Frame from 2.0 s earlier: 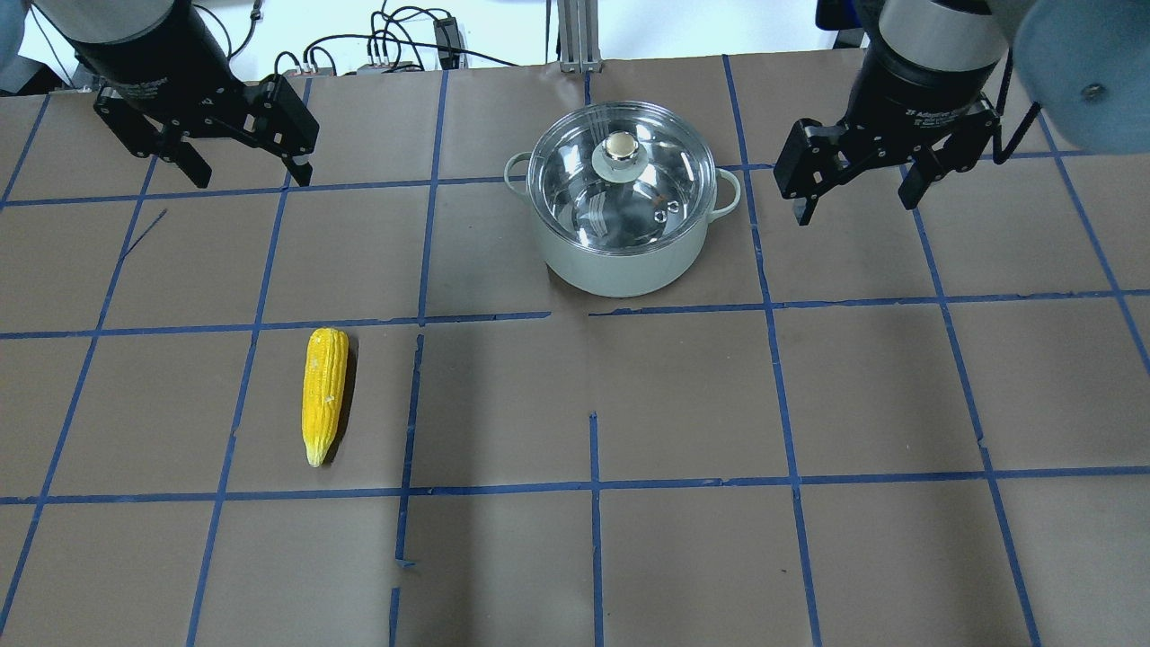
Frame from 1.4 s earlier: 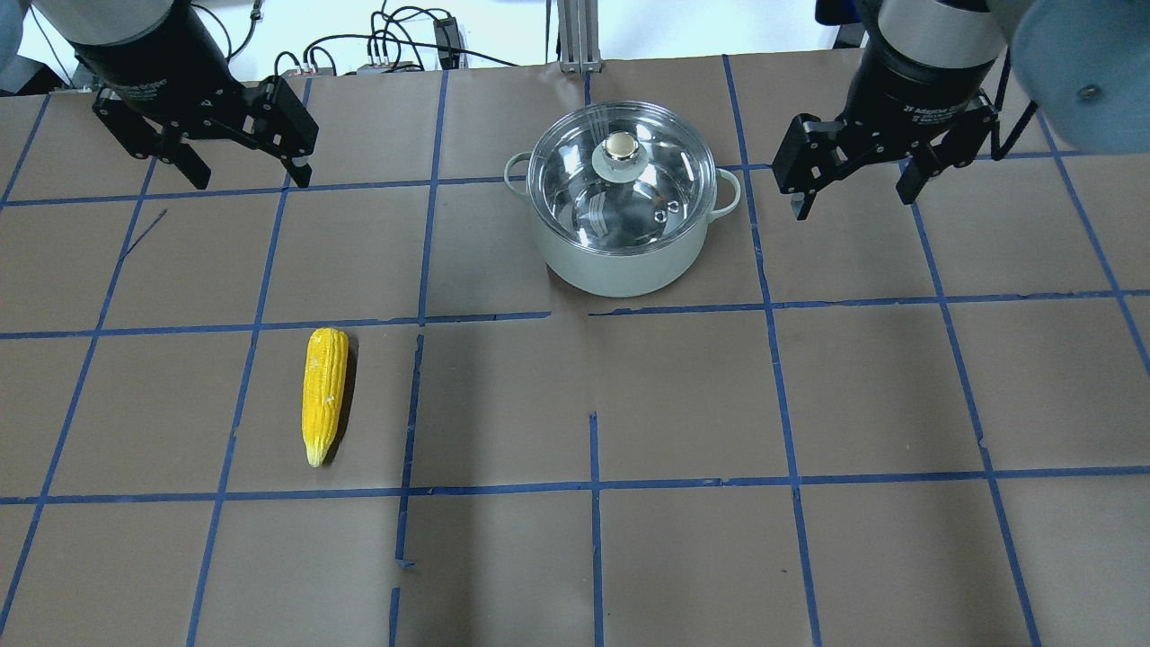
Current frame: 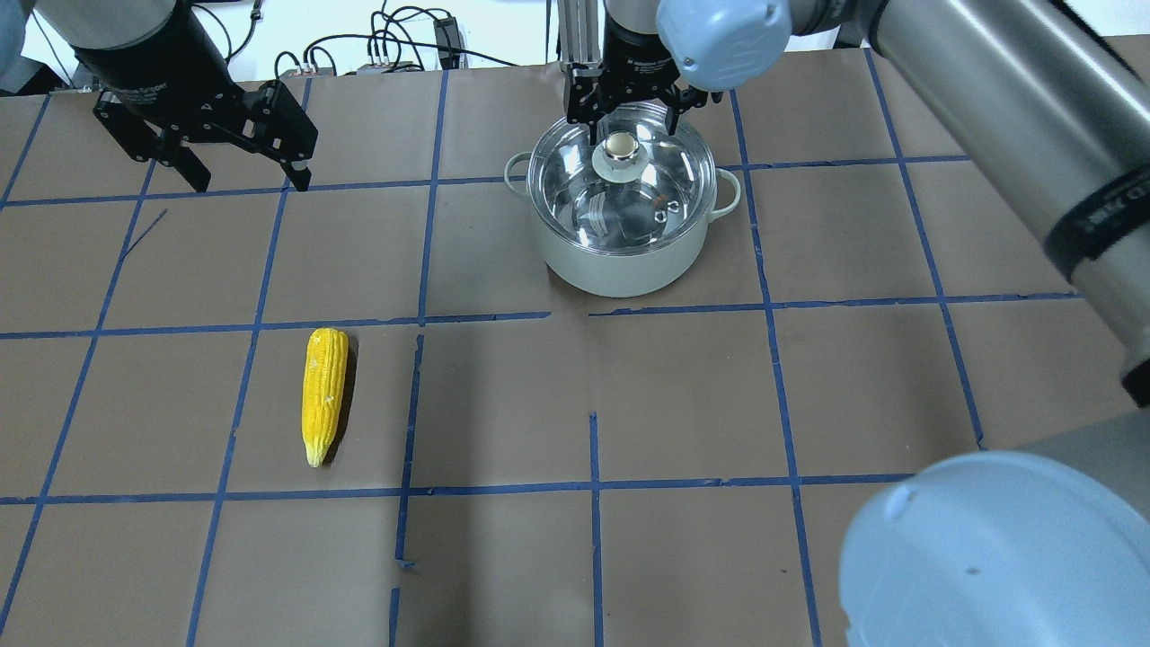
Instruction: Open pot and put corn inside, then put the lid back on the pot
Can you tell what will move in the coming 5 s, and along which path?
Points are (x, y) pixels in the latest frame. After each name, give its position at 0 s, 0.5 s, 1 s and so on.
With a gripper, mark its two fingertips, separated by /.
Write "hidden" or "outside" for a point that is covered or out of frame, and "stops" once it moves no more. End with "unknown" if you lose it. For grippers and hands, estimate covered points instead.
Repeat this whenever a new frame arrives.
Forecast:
glass pot lid: (622, 174) (622, 174) (622, 174) (622, 174) (622, 174) (622, 173) (685, 104) (756, 69) (809, 59) (818, 65) (818, 67)
robot's left gripper: (209, 184)/(302, 183) (209, 184)/(302, 183) (209, 185)/(302, 183) (208, 185)/(301, 184) (208, 185)/(301, 184) (199, 181)/(292, 180) (164, 203)/(253, 203) (190, 295)/(266, 295) (250, 343)/(317, 345) (285, 367)/(346, 370) (306, 370)/(345, 372)
robot's right gripper: (596, 142)/(667, 134) (583, 147)/(650, 136) (591, 154)/(655, 142) (592, 158)/(652, 147) (601, 159)/(642, 151) (602, 151)/(638, 142) (638, 83)/(680, 72) (759, 18)/(805, 4) (785, 31)/(831, 20) (801, 33)/(846, 25) (799, 36)/(844, 29)

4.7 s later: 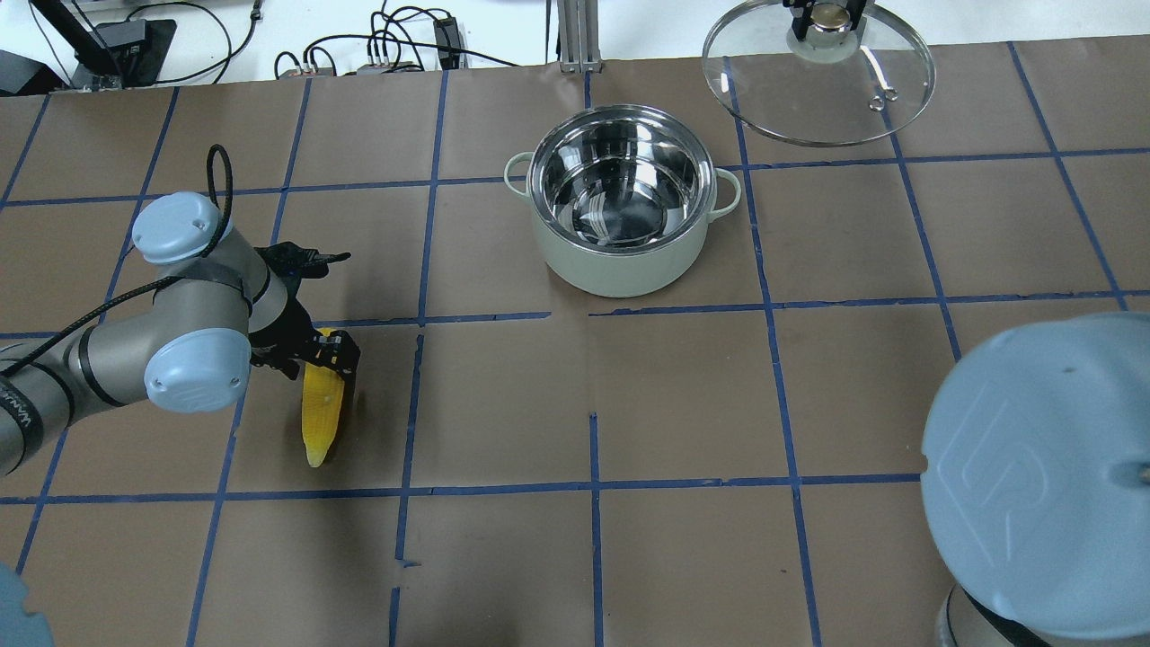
glass pot lid: (819, 67) (816, 67) (815, 67) (814, 66) (814, 65) (814, 63) (809, 66) (800, 69) (748, 84) (675, 128) (633, 165)
yellow corn cob: (323, 395) (320, 367) (389, 275) (467, 186) (530, 177) (593, 168) (618, 179) (634, 190) stops
robot's left gripper: (293, 370)/(349, 372) (312, 352)/(339, 353) (358, 261)/(378, 260) (462, 160)/(483, 158) (566, 136)/(587, 134) (582, 147)/(619, 144) (550, 132)/(618, 125) (425, 110)/(501, 106) (282, 160)/(367, 160) (214, 203)/(306, 202) (213, 182)/(308, 181)
robot's right gripper: (800, 36)/(845, 28) (798, 36)/(843, 29) (795, 36)/(840, 28) (794, 36)/(839, 29) (795, 34)/(840, 27) (795, 33)/(840, 25) (794, 34)/(839, 26) (777, 38)/(822, 29) (678, 79)/(721, 70) (621, 135)/(660, 128) (615, 148)/(652, 141)

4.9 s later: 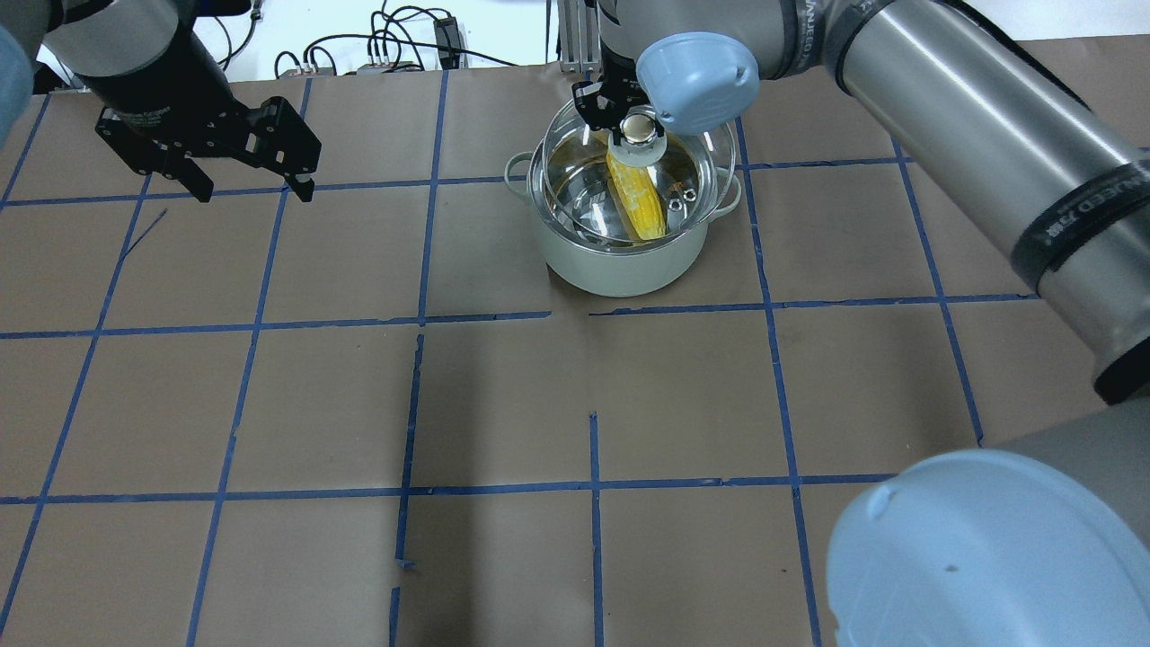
robot's right gripper: (617, 146)/(654, 139) (608, 151)/(645, 145) (599, 150)/(636, 144) (595, 145)/(632, 138) (597, 150)/(633, 144) (599, 153)/(635, 147) stops

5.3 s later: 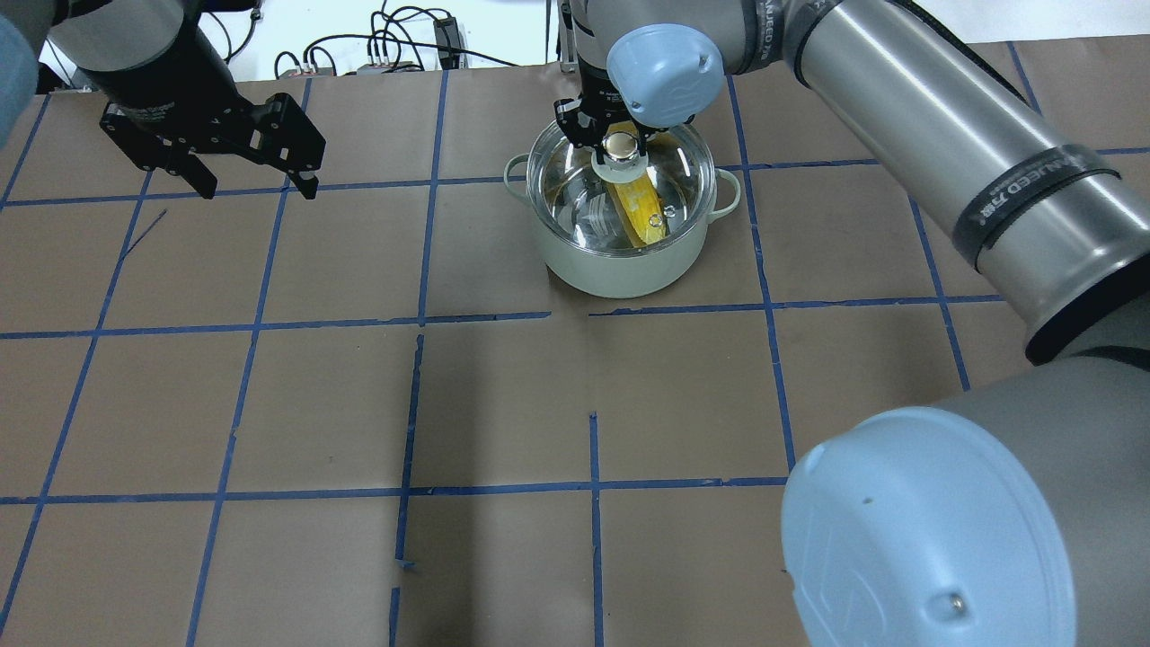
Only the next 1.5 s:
robot's right gripper: (603, 162)/(640, 156) (594, 147)/(655, 137) (635, 96)/(709, 87) (725, 120)/(810, 115)

